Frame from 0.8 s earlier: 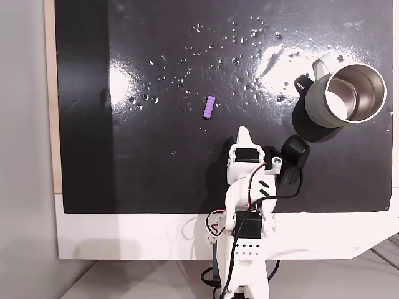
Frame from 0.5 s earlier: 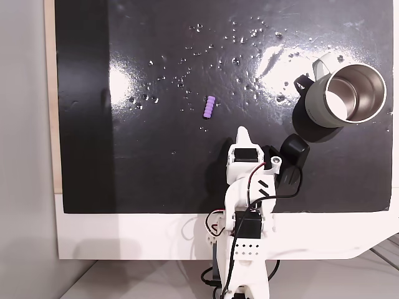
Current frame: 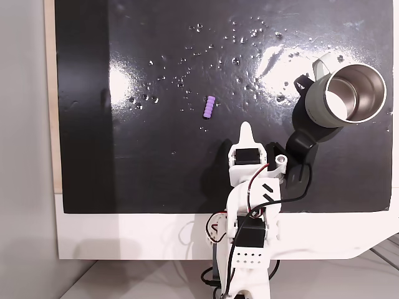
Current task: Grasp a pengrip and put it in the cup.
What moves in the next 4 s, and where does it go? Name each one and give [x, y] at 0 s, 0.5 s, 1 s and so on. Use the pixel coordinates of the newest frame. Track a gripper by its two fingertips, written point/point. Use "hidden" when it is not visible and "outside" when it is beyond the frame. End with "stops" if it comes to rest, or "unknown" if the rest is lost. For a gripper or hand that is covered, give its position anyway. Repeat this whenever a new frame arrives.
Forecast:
gripper: [249, 129]/[249, 129] [244, 109]/[244, 109] [230, 101]/[230, 101] [215, 113]/[200, 102] [213, 115]/[199, 106] [214, 112]/[212, 111] [220, 105]/[220, 105] [280, 92]/[280, 92] [353, 92]/[353, 92]

